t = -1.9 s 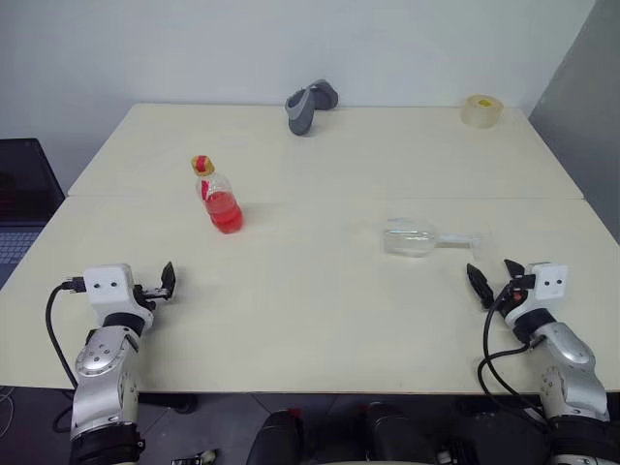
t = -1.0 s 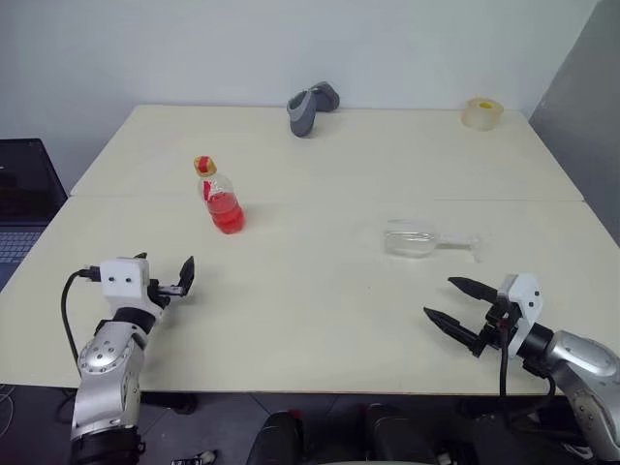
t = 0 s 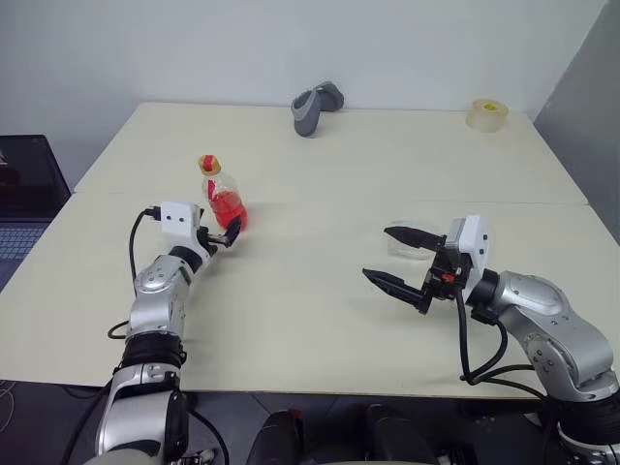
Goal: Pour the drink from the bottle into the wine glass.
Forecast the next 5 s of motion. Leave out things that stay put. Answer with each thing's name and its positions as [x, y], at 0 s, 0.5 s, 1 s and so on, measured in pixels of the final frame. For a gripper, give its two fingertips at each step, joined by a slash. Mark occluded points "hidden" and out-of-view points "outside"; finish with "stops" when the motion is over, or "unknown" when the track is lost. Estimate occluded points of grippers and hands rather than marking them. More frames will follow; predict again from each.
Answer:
plastic bottle with red drink: [220, 199] [220, 199] [229, 198] [303, 246] [338, 270] [342, 273] [345, 275] [354, 283] [367, 277] stops
yellow and red bottle cap: [209, 164] [209, 164] [213, 166] [304, 215] [347, 240] [352, 243] [355, 246] [366, 257] [378, 250] [382, 247] [380, 244]
left gripper: [202, 208]/[240, 216] [210, 199]/[253, 204] [218, 196]/[249, 201] [303, 239]/[322, 258] [343, 261]/[355, 286] [347, 264]/[357, 290] [350, 266]/[360, 291] [359, 273]/[368, 298] [370, 267]/[380, 290] stops
right gripper: [362, 269]/[384, 230] [359, 265]/[382, 226] [357, 264]/[381, 224] [352, 259]/[378, 218] [342, 258]/[368, 218] [337, 249]/[354, 224] [342, 249]/[350, 232] [355, 262]/[361, 241] [362, 251]/[391, 230] [366, 243]/[386, 231] [365, 244]/[376, 230]

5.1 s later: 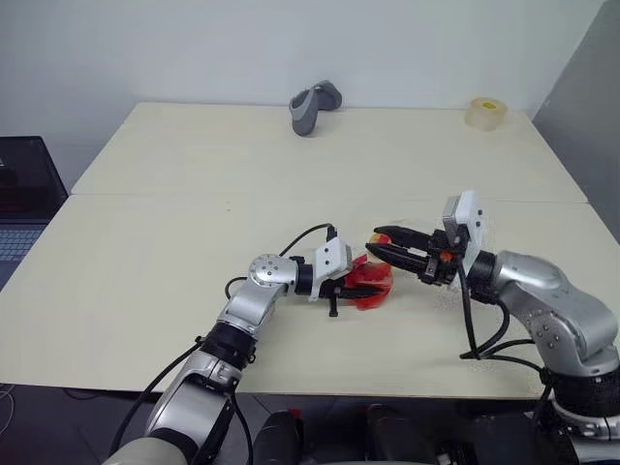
left gripper: [374, 265]/[384, 291] [378, 260]/[389, 283] [381, 258]/[393, 281] [380, 259]/[391, 282] [381, 258]/[393, 282] [380, 260]/[392, 284] stops
right gripper: [365, 245]/[374, 230] [367, 252]/[398, 218] [369, 235]/[410, 209] [403, 262]/[441, 235] [377, 237]/[417, 209] [374, 237]/[413, 208] [371, 239]/[410, 208] [368, 241]/[406, 208] [374, 247]/[411, 217] [379, 253]/[416, 226] [383, 251]/[420, 224]

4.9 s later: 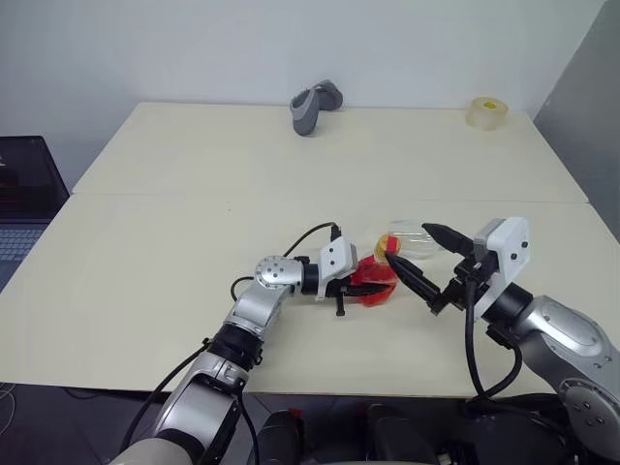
plastic bottle with red drink: [376, 273] [376, 274] [376, 274] [376, 275] [376, 276] [375, 276] [374, 272] [355, 246] [305, 213] [248, 200] [225, 194]
yellow and red bottle cap: [388, 246] [389, 246] [388, 247] [393, 244] [397, 240] [434, 266] [468, 297] [466, 297] [464, 296] hidden hidden
left gripper: [379, 263]/[390, 287] [379, 264]/[391, 287] [379, 264]/[390, 288] [379, 264]/[391, 288] [379, 265]/[391, 288] [378, 265]/[390, 288] [377, 260]/[389, 283] [352, 235]/[369, 254] [295, 205]/[318, 218] [234, 195]/[262, 201] [209, 197]/[250, 202]
right gripper: [385, 252]/[421, 225] [375, 248]/[413, 219] [400, 253]/[438, 227] [395, 246]/[423, 226] [389, 239]/[408, 226] [419, 262]/[434, 255] [451, 293]/[472, 287] [445, 294]/[475, 279] [396, 279]/[427, 251] [341, 270]/[366, 236] [320, 271]/[344, 234]

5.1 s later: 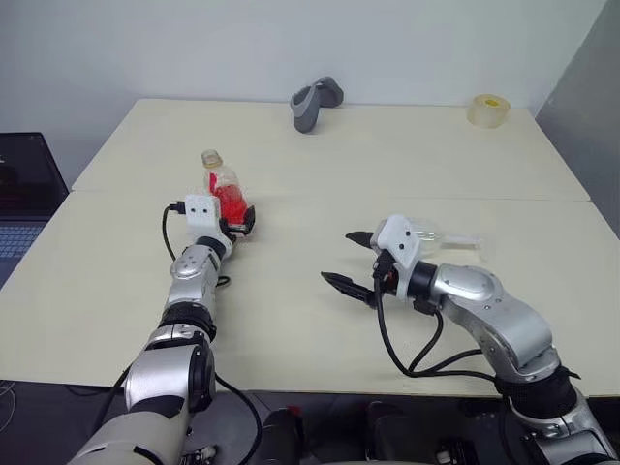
clear wine glass: [433, 239] [433, 239] [433, 239] [433, 239] [433, 239] [433, 239] [433, 239] [431, 234] [386, 193] [358, 186] [350, 195]
left gripper: [209, 199]/[254, 205] [206, 206]/[249, 210] [210, 212]/[250, 215] [230, 227]/[266, 237] [302, 248]/[326, 273] [323, 245]/[341, 277] [327, 242]/[347, 275] [327, 241]/[347, 274] [284, 232]/[309, 258] [265, 221]/[293, 246] [264, 214]/[292, 240]
right gripper: [321, 272]/[345, 235] [330, 283]/[355, 245] [338, 291]/[361, 253] [386, 284]/[414, 250] [436, 287]/[463, 253] [467, 251]/[488, 216] [455, 247]/[469, 215] [455, 229]/[462, 225] [396, 211]/[405, 206] [351, 214]/[366, 206] [337, 227]/[360, 211]

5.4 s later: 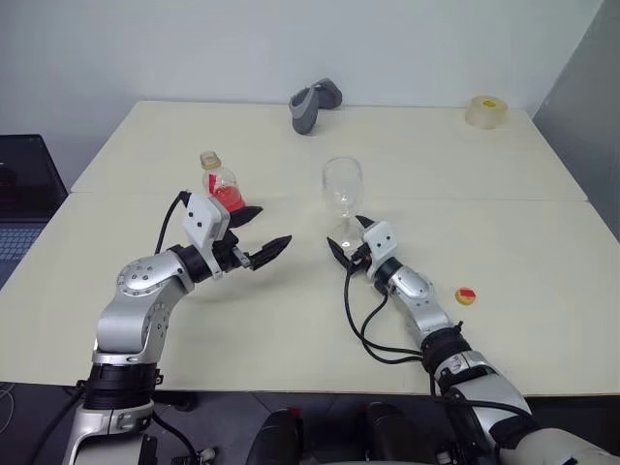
plastic bottle with red drink: [225, 194] [225, 194] [225, 194] [225, 194] [225, 194] [225, 194] [228, 193] [231, 193] [259, 176] [289, 157] [303, 144]
left gripper: [263, 208]/[292, 235] [256, 216]/[287, 242] [246, 225]/[279, 248] [224, 216]/[263, 230] [214, 206]/[255, 215] [213, 198]/[254, 205] [215, 194]/[251, 200] [217, 191]/[248, 195] [246, 171]/[271, 180] [277, 148]/[297, 165] [293, 129]/[304, 156]
right gripper: [326, 237]/[356, 215] [335, 258]/[361, 231] [345, 284]/[367, 249] [349, 292]/[370, 254] [351, 297]/[371, 257] [351, 297]/[372, 257] [348, 292]/[370, 251] [346, 286]/[368, 246] [352, 261]/[380, 226] [358, 233]/[393, 201] [354, 210]/[393, 181]

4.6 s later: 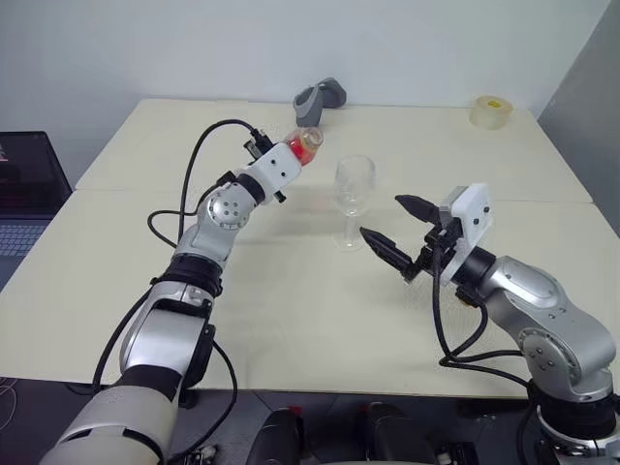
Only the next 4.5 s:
plastic bottle with red drink: [295, 153] [305, 141] [305, 135] [307, 130] [311, 126] [310, 123] [310, 121] stops
left gripper: [283, 143]/[302, 162] [295, 126]/[304, 154] [301, 120]/[299, 149] [304, 113]/[299, 144] [307, 108]/[299, 139] [305, 103]/[297, 135] [306, 100]/[298, 132] [307, 101]/[298, 133] [307, 98]/[298, 131] [306, 94]/[297, 127]
right gripper: [359, 228]/[395, 197] [353, 205]/[392, 177] [345, 201]/[385, 174] [342, 203]/[381, 176] [342, 205]/[381, 178] [341, 205]/[380, 178] [343, 205]/[382, 178] [345, 205]/[385, 177] [343, 208]/[383, 182] [338, 213]/[378, 187]

